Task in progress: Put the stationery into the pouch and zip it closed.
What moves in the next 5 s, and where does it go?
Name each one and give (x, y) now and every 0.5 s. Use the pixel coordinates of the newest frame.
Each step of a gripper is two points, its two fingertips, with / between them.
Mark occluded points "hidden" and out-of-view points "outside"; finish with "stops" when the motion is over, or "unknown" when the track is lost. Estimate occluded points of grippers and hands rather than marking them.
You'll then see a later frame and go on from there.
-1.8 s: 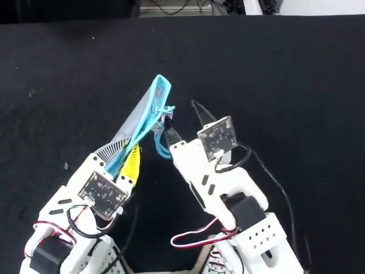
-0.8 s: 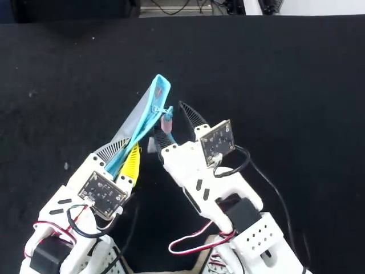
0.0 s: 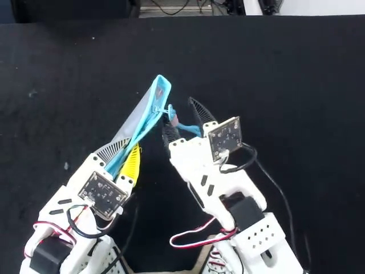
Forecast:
left gripper: (130, 138)/(138, 143) (130, 138)/(138, 143) (130, 138)/(138, 143) (130, 138)/(138, 143) (130, 138)/(138, 143) (130, 138)/(138, 143) (131, 139)/(139, 144) (134, 141)/(142, 146) (136, 143)/(144, 149) stops
right gripper: (164, 114)/(189, 97) (167, 114)/(195, 95) (158, 119)/(175, 103) (159, 120)/(173, 108) (161, 120)/(171, 112) (161, 120)/(171, 112) (173, 111)/(182, 102) (174, 109)/(183, 100) (175, 108)/(184, 98) (177, 107)/(186, 97) (179, 107)/(188, 96)

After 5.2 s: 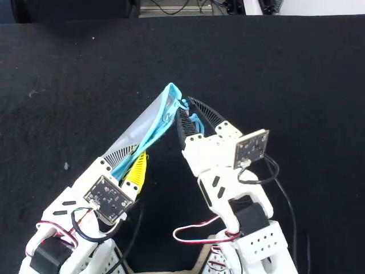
blue-trimmed mesh zipper pouch: (140, 132) (141, 132) (142, 133) (143, 134) (146, 131) (153, 125) (152, 126) (149, 129) (146, 132) (144, 132) (145, 129)
left gripper: (138, 144)/(145, 150) (138, 144)/(146, 150) (139, 145)/(146, 150) (140, 145)/(147, 151) (144, 142)/(151, 148) (154, 136)/(161, 142) (150, 138)/(161, 145) (142, 141)/(157, 152) (135, 145)/(154, 158) (138, 136)/(159, 150) (143, 130)/(163, 142)
right gripper: (179, 107)/(188, 96) (183, 103)/(192, 94) (187, 100)/(196, 92) (190, 99)/(199, 91) (193, 97)/(201, 90) (198, 94)/(208, 88) (191, 99)/(201, 93) (181, 107)/(191, 100) (171, 114)/(182, 107) stops

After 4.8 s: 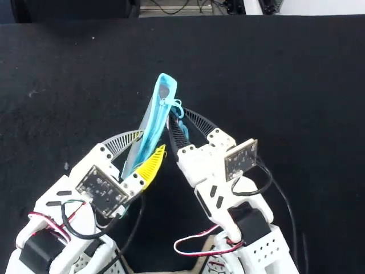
blue-trimmed mesh zipper pouch: (145, 129) (145, 129) (146, 128) (147, 130) (145, 132) (90, 100) (103, 106) (110, 113) (113, 121) (115, 129) (116, 131)
left gripper: (144, 131)/(165, 144) (143, 130)/(159, 139) (142, 130)/(154, 139) (141, 132)/(151, 143) (139, 135)/(148, 146) (82, 105)/(95, 108) (100, 114)/(112, 116) (111, 121)/(122, 125) (118, 128)/(128, 133) (124, 135)/(134, 141) (126, 137)/(136, 144)
right gripper: (171, 114)/(182, 107) (171, 114)/(182, 107) (171, 115)/(182, 109) (171, 116)/(181, 111) (170, 117)/(187, 104) (175, 113)/(192, 102) (164, 119)/(182, 107) (157, 125)/(177, 110) (152, 130)/(176, 111) (146, 135)/(175, 112) (151, 133)/(180, 109)

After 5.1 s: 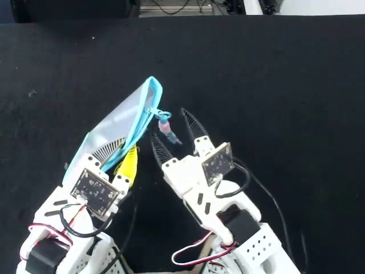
left gripper: (126, 138)/(136, 144) (127, 140)/(135, 147) (125, 142)/(134, 150) (125, 142)/(134, 150) (125, 147)/(134, 155) (125, 147)/(134, 155) (121, 144)/(130, 152) stops
right gripper: (152, 132)/(181, 108) (152, 131)/(181, 106) (152, 130)/(180, 107) (153, 130)/(163, 117) (152, 130)/(164, 116) (152, 130)/(164, 116) (152, 129)/(164, 116) (152, 131)/(164, 118) (152, 130)/(163, 116) (151, 129)/(159, 121) (151, 128)/(160, 120)

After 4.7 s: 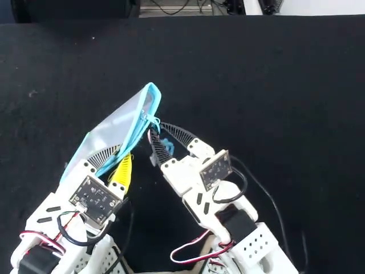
left gripper: (121, 144)/(130, 152) (120, 145)/(129, 153) (119, 146)/(128, 154) (123, 149)/(132, 158) (123, 149)/(132, 158) (125, 150)/(133, 159) stops
right gripper: (151, 128)/(159, 122) (151, 128)/(161, 118) (151, 128)/(162, 116) (152, 129)/(160, 117) (155, 126)/(161, 120) (159, 125)/(165, 117) (163, 123)/(169, 115) (165, 122)/(171, 113) (166, 120)/(172, 111) (171, 116)/(177, 107) (173, 114)/(180, 105)

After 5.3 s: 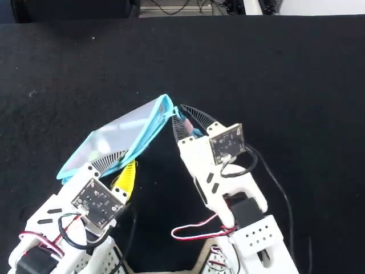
blue-trimmed mesh zipper pouch: (118, 140) (119, 140) (123, 139) stops
right gripper: (173, 114)/(180, 104) (176, 112)/(183, 103) (181, 110)/(190, 101) (182, 105)/(190, 97) (186, 103)/(196, 93) (186, 103)/(196, 93) (187, 103)/(196, 93) (187, 104)/(196, 95) (186, 107)/(212, 91) (192, 120)/(220, 102) (194, 123)/(222, 106)

